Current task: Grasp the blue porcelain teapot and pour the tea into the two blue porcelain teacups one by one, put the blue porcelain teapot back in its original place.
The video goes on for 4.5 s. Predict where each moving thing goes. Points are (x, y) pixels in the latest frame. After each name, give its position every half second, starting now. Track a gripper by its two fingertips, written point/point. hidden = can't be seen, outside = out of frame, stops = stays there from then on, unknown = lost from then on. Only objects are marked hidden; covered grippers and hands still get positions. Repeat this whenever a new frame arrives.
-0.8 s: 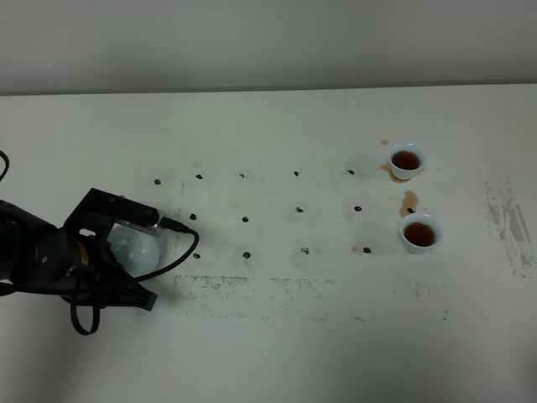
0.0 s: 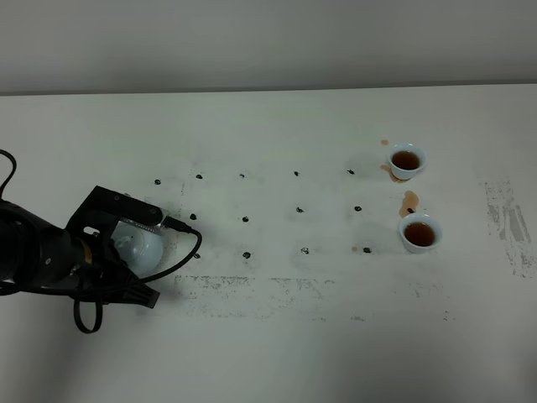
blue porcelain teapot: (136, 245) (136, 245) (140, 229) (143, 233) stops
black robot gripper: (112, 266)/(122, 271) (112, 267)/(122, 272) (107, 258)/(133, 272) (98, 262)/(125, 275) (91, 265)/(118, 278) outside outside outside outside outside

